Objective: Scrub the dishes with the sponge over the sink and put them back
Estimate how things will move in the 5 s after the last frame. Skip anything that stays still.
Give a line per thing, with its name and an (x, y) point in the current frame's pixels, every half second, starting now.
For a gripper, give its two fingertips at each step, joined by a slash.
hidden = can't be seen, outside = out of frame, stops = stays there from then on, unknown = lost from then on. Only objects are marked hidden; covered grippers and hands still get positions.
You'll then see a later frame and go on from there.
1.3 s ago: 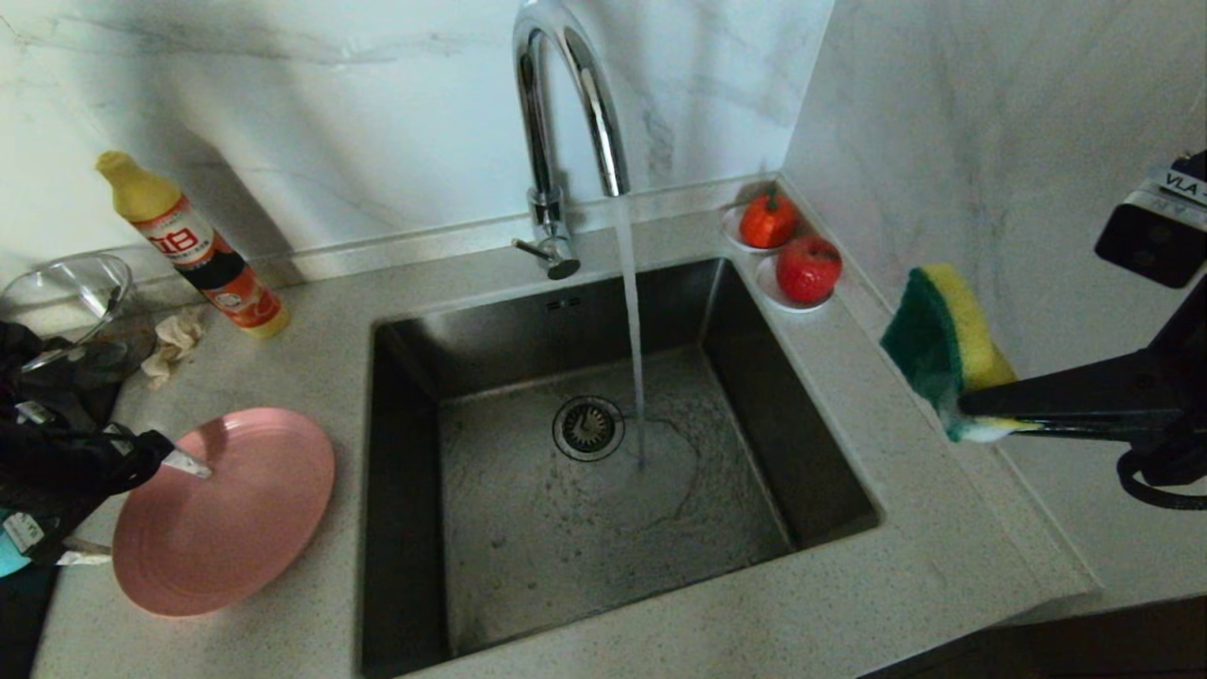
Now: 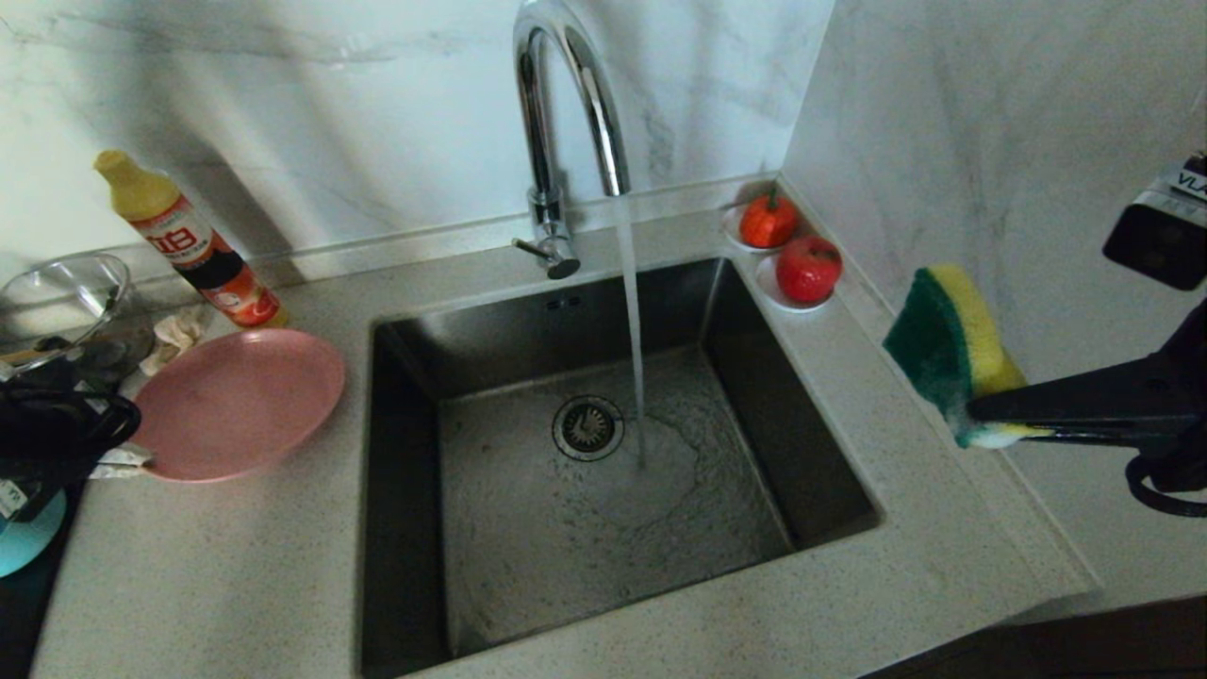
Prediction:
pink plate: (234, 405) (254, 407) (273, 408) (321, 395) (425, 356) (527, 339) (567, 338) (607, 345) (623, 375) (592, 385) (531, 342)
green and yellow sponge: (956, 356) (956, 363) (956, 369) (971, 370) (1017, 360) (1076, 361) (1085, 371) (1085, 384) (1084, 390) (1078, 402) (1067, 422)
robot's left gripper: (145, 471)/(147, 469) (154, 442)/(156, 441) (155, 463)/(156, 461) (222, 457)/(223, 456) (329, 401)/(330, 400) (433, 376)/(435, 375) (482, 372)/(483, 371) (518, 369)/(519, 368) (543, 391)/(544, 391) (512, 401)/(513, 401) (440, 345)/(441, 345)
robot's right gripper: (983, 397)/(982, 399) (985, 406)/(985, 407) (983, 410)/(983, 411) (984, 420)/(984, 422) (1048, 402)/(1047, 404) (1112, 410)/(1110, 412) (1125, 418)/(1123, 420) (1116, 436)/(1114, 438) (1118, 436)/(1117, 438) (1110, 450)/(1109, 452) (1102, 470)/(1100, 471)

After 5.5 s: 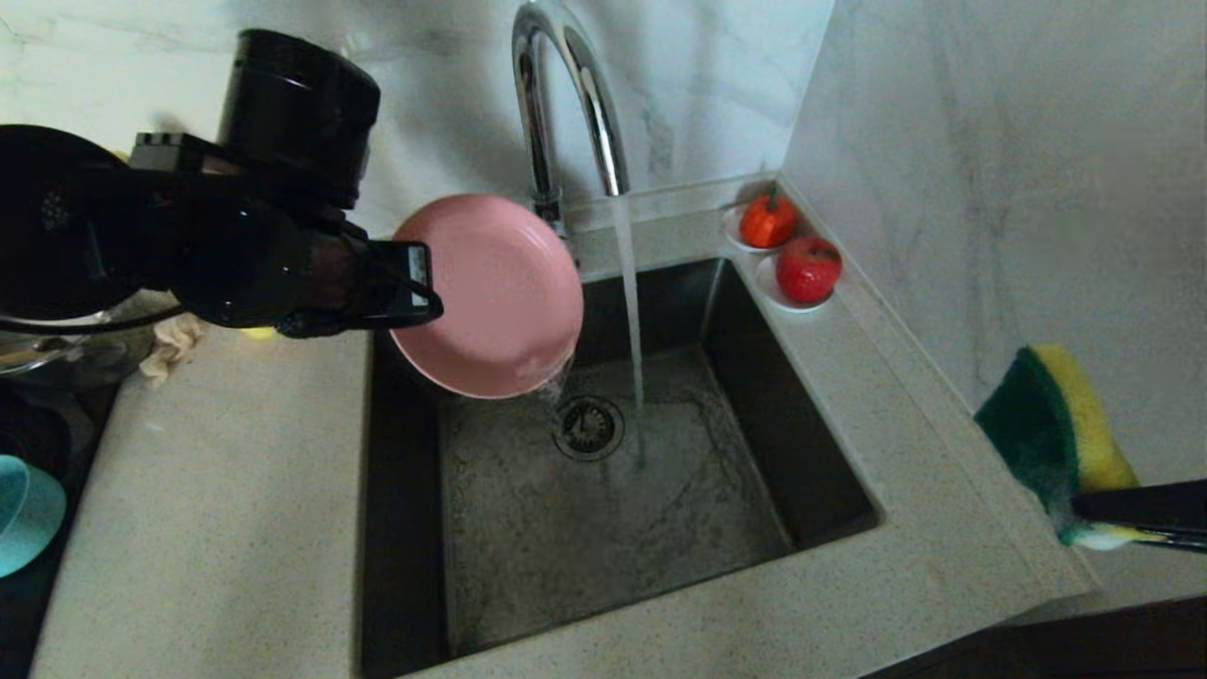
pink plate: (483, 296) (456, 231) (462, 221) (470, 215) (484, 236) (517, 330) (554, 404) (577, 445) (594, 428) (603, 426) (603, 420)
green and yellow sponge: (1056, 445) (1061, 449) (1066, 452) (1070, 456) (1077, 461) (1092, 470) (1078, 489) (953, 527) (800, 540) (682, 539) (590, 517)
robot's left gripper: (384, 292)/(386, 292) (352, 216)/(354, 216) (331, 157)/(333, 158) (321, 145)/(324, 146) (370, 249)/(372, 249) (369, 325)/(370, 325) (405, 338)/(406, 337) (416, 388)/(418, 388) (449, 354)/(451, 354) (464, 352)/(465, 353) (463, 355)/(464, 355)
robot's right gripper: (1087, 493)/(1086, 495) (1092, 497)/(1091, 499) (1088, 500)/(1087, 501) (1093, 497)/(1092, 499) (1135, 519)/(1132, 521) (1182, 545)/(1177, 547) outside (1051, 648)/(1046, 648) (835, 611)/(834, 611) (704, 600)/(704, 600) (606, 563)/(607, 564)

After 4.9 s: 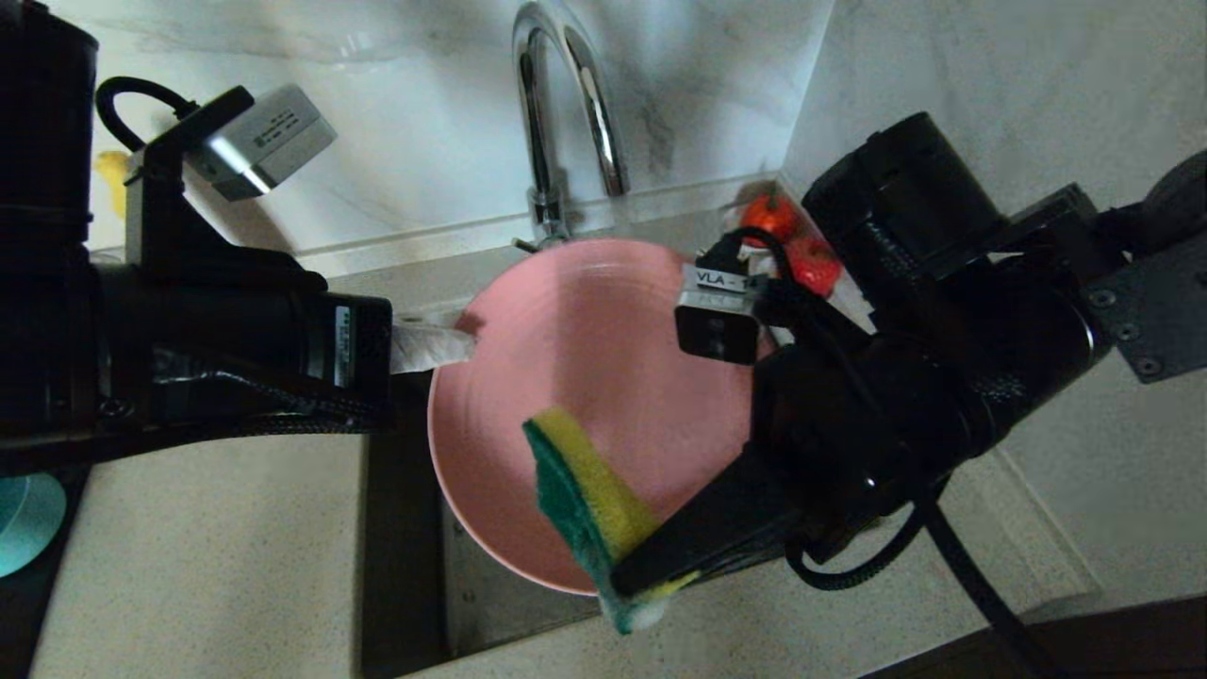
pink plate: (603, 419) (597, 425) (581, 423) (570, 438) (560, 447) (553, 459) (552, 469) (553, 466) (549, 465) stops
green and yellow sponge: (598, 519) (549, 502) (542, 472) (594, 433) (643, 409) (688, 425) (710, 417) (681, 405) (615, 411) (550, 417) (562, 401)
robot's left gripper: (462, 352)/(464, 352) (458, 358)/(459, 359) (445, 347)/(446, 347) (434, 335)/(435, 335) (426, 330)/(427, 330) (419, 333)/(421, 333) (422, 374)/(423, 374) (435, 359)/(436, 359) (432, 363)/(434, 363) (428, 364)/(429, 364) (421, 359)/(422, 359)
robot's right gripper: (618, 564)/(619, 565) (559, 540)/(560, 541) (562, 509)/(564, 511) (618, 460)/(620, 462) (675, 455)/(676, 457) (716, 470)/(717, 472) (757, 460)/(757, 463) (703, 445)/(704, 448) (576, 443)/(577, 445) (540, 458)/(541, 460) (587, 435)/(588, 437)

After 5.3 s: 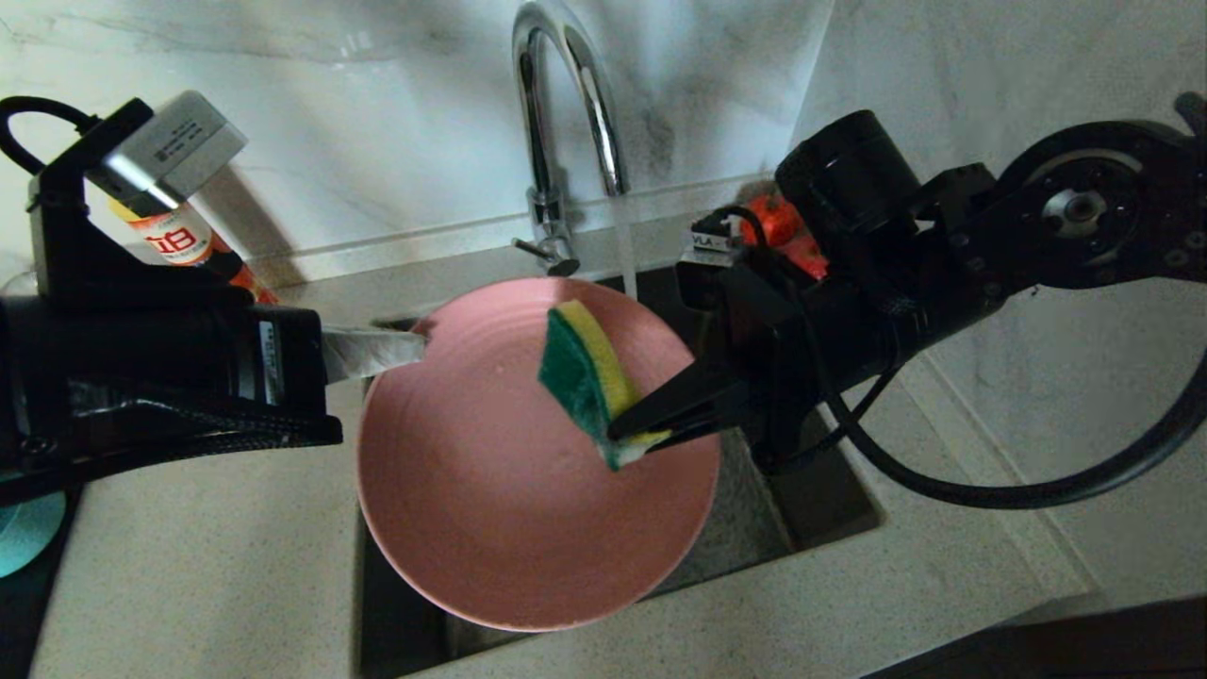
pink plate: (539, 455) (536, 451) (536, 449) (533, 445) (530, 440) (526, 429) (526, 403) (522, 389) (519, 377) (521, 373) (522, 385)
green and yellow sponge: (596, 383) (660, 369) (722, 341) (650, 386) (557, 441) (522, 517) (529, 549) (558, 551) (597, 534) (664, 481) (750, 435)
robot's left gripper: (413, 353)/(415, 353) (408, 349)/(409, 350) (407, 348)/(408, 348) (411, 358)/(412, 359) (408, 349)/(410, 349) (411, 345)/(412, 345) (415, 328)/(417, 328) (403, 312)/(404, 313) (399, 312)/(401, 312) (394, 310)/(396, 310) (399, 321)/(400, 321)
robot's right gripper: (623, 421)/(624, 423) (684, 404)/(684, 406) (754, 372)/(754, 375) (761, 346)/(761, 349) (582, 474)/(583, 477) (536, 563)/(538, 565) (546, 594)/(548, 596) (566, 617)/(567, 619) (622, 555)/(623, 556) (694, 501)/(694, 503) (781, 465)/(781, 467)

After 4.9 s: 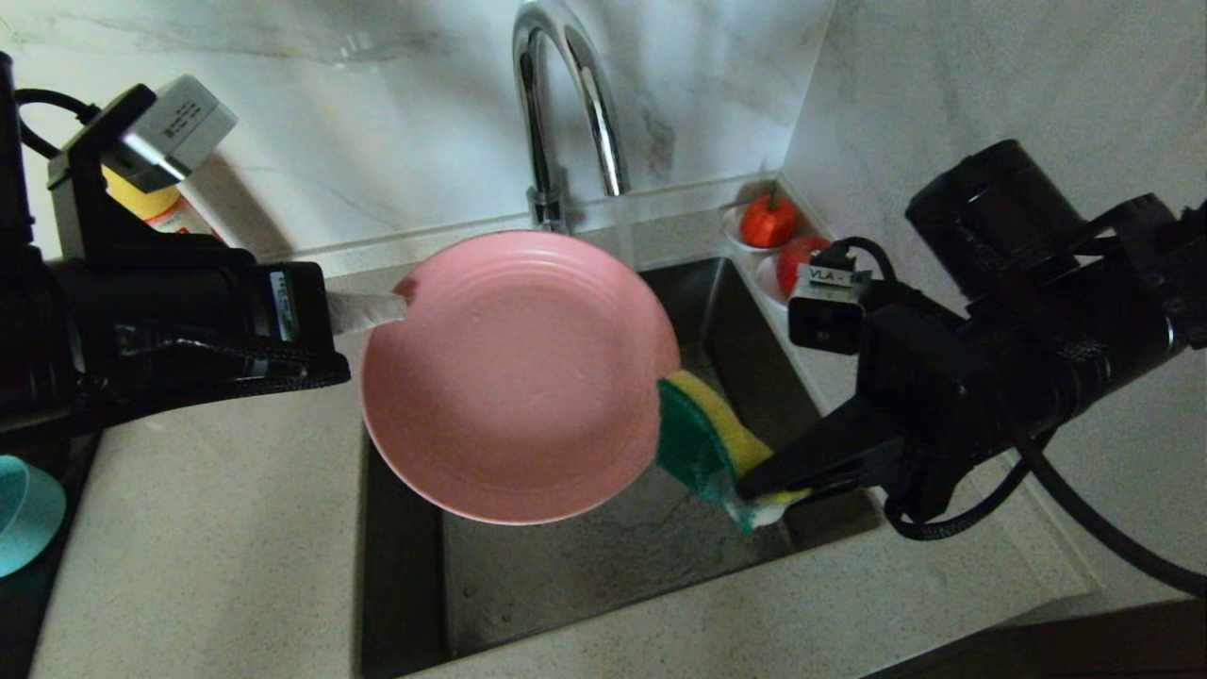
pink plate: (521, 377) (543, 390) (577, 392) (612, 369) (624, 362) (621, 366) (617, 369) (534, 389) (426, 369) (359, 334) (346, 296)
green and yellow sponge: (722, 449) (821, 413) (917, 387) (984, 400) (1039, 405) (1043, 425) (1046, 444) (1031, 468) (1045, 465) (1066, 473) (1062, 479)
robot's left gripper: (396, 314)/(398, 314) (413, 355)/(414, 355) (472, 352)/(473, 352) (517, 341)/(518, 340) (538, 333)/(539, 333) (559, 326)/(560, 326) (547, 335)/(549, 335) (448, 351)/(450, 351) (336, 302)/(338, 303) (289, 255)/(290, 256) (267, 216)/(268, 217)
robot's right gripper: (751, 478)/(751, 480) (875, 421)/(875, 423) (960, 422)/(959, 424) (1036, 445)/(1034, 448) (1094, 457)/(1091, 459) (1089, 485)/(1086, 487) (1103, 495)/(1101, 497) (1078, 521)/(1076, 522) (1086, 511)/(1084, 512) (1117, 531)/(1115, 532) (1108, 534)/(1106, 536)

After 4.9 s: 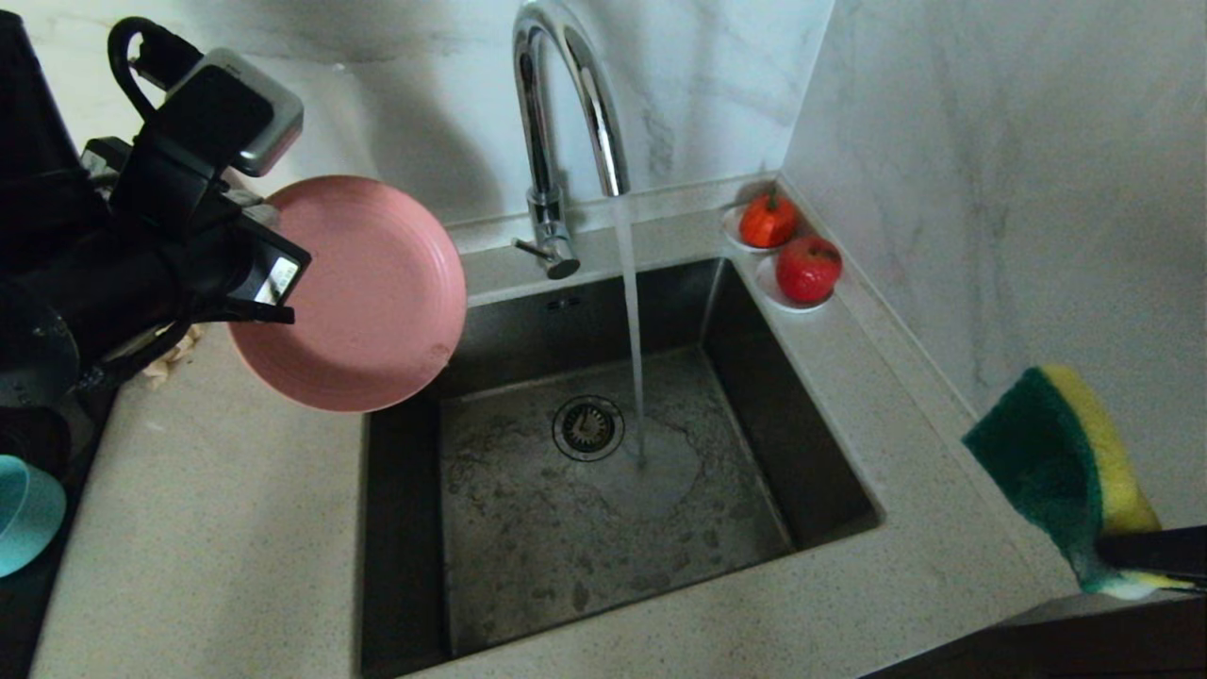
pink plate: (347, 294) (342, 307) (348, 351) (345, 453) (249, 483) (189, 530) (195, 496) (199, 470) (174, 470) stops
green and yellow sponge: (1064, 479) (1053, 481) (1049, 481) (1042, 478) (1034, 466) (1022, 456) (1001, 452) stops
robot's left gripper: (268, 216)/(269, 217) (252, 221)/(254, 222) (258, 271)/(260, 272) (248, 399)/(250, 399) (116, 447)/(118, 446) (43, 534)/(45, 533) (68, 510)/(70, 509) (82, 493)/(83, 493) (59, 507)/(66, 503) (38, 516)/(110, 485) (70, 463)/(162, 430)
robot's right gripper: (1111, 534)/(1108, 536) (1097, 535)/(1095, 536) (1095, 533)/(1093, 534) (1085, 531)/(1083, 532) (1078, 515)/(1076, 517) (1063, 504)/(1061, 506) (1039, 498)/(1038, 499) stops

